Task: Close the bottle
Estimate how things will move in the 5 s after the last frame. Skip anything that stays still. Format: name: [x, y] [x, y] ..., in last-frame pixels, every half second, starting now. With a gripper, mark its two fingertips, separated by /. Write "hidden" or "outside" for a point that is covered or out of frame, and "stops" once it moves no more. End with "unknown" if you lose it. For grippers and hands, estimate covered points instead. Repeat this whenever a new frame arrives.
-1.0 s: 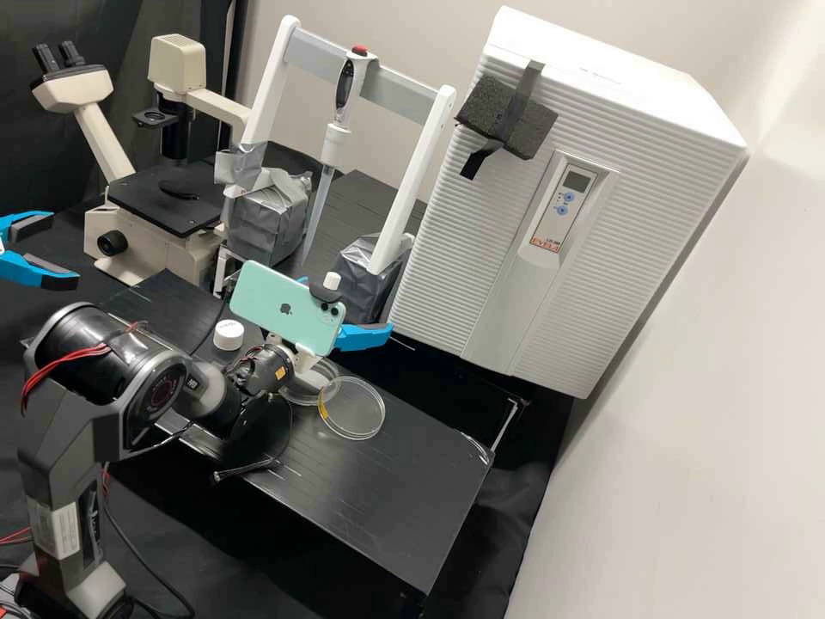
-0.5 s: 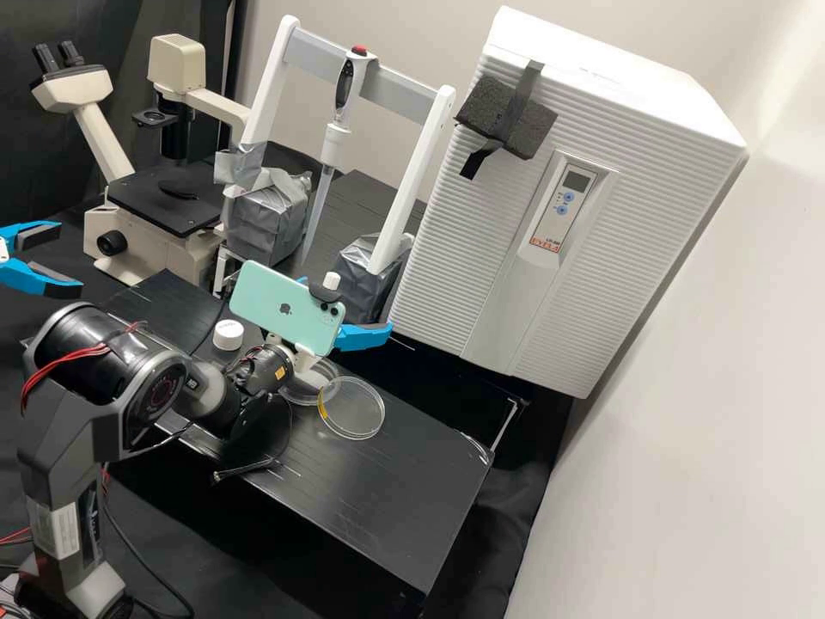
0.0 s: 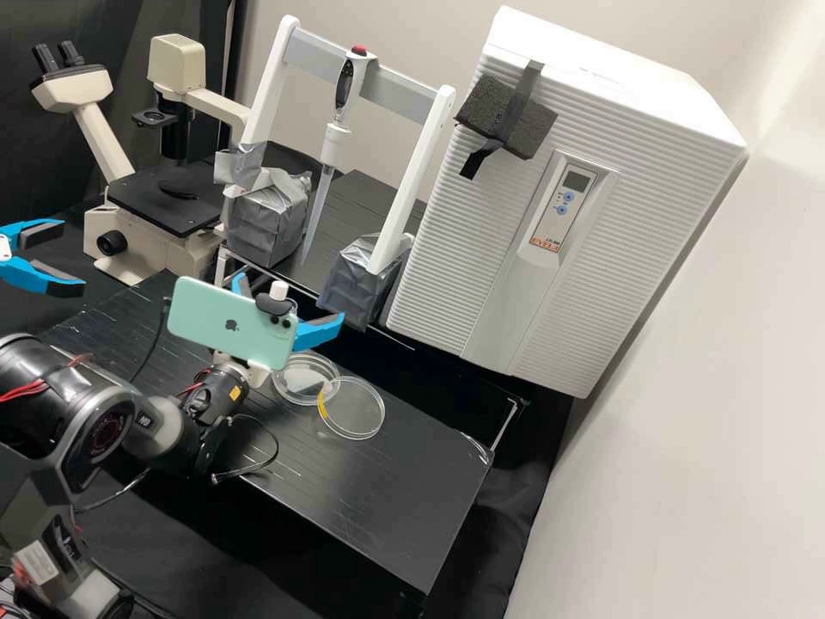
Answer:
white bottle cap: hidden hidden [228, 335] [228, 335] [228, 335] [228, 335] [228, 335] [228, 335] [228, 334] [238, 320] [247, 306]
robot's left gripper: [75, 285]/[57, 228] [81, 279]/[64, 219] [82, 282]/[65, 223] [86, 280]/[71, 221] [89, 278]/[74, 218] [89, 280]/[76, 220] [89, 281]/[76, 221] [87, 282]/[72, 223] [85, 276]/[66, 219] stops
robot's right gripper: [347, 322]/[238, 276] [289, 342]/[170, 309] [274, 329]/[152, 303] [245, 320]/[212, 312] [245, 331]/[213, 323] [242, 332]/[210, 324] [244, 330]/[211, 322] [256, 318]/[223, 310] [293, 284]/[263, 276] [306, 298]/[277, 289] [305, 296]/[276, 286]

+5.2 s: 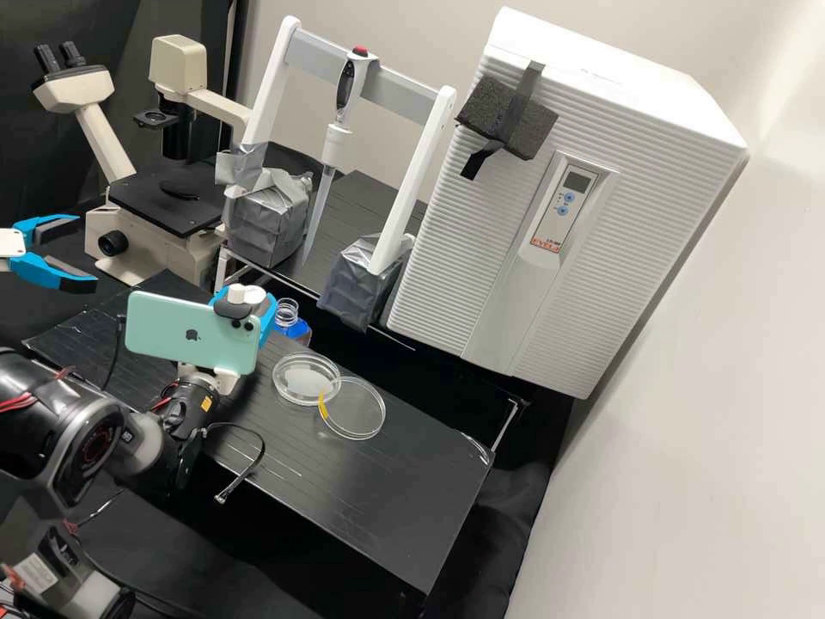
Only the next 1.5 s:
white bottle cap: [251, 300] [273, 289] [286, 293] [293, 300]
robot's right gripper: [267, 300]/[235, 292] [296, 284]/[266, 276] [307, 300]/[278, 291] [304, 297]/[275, 287]

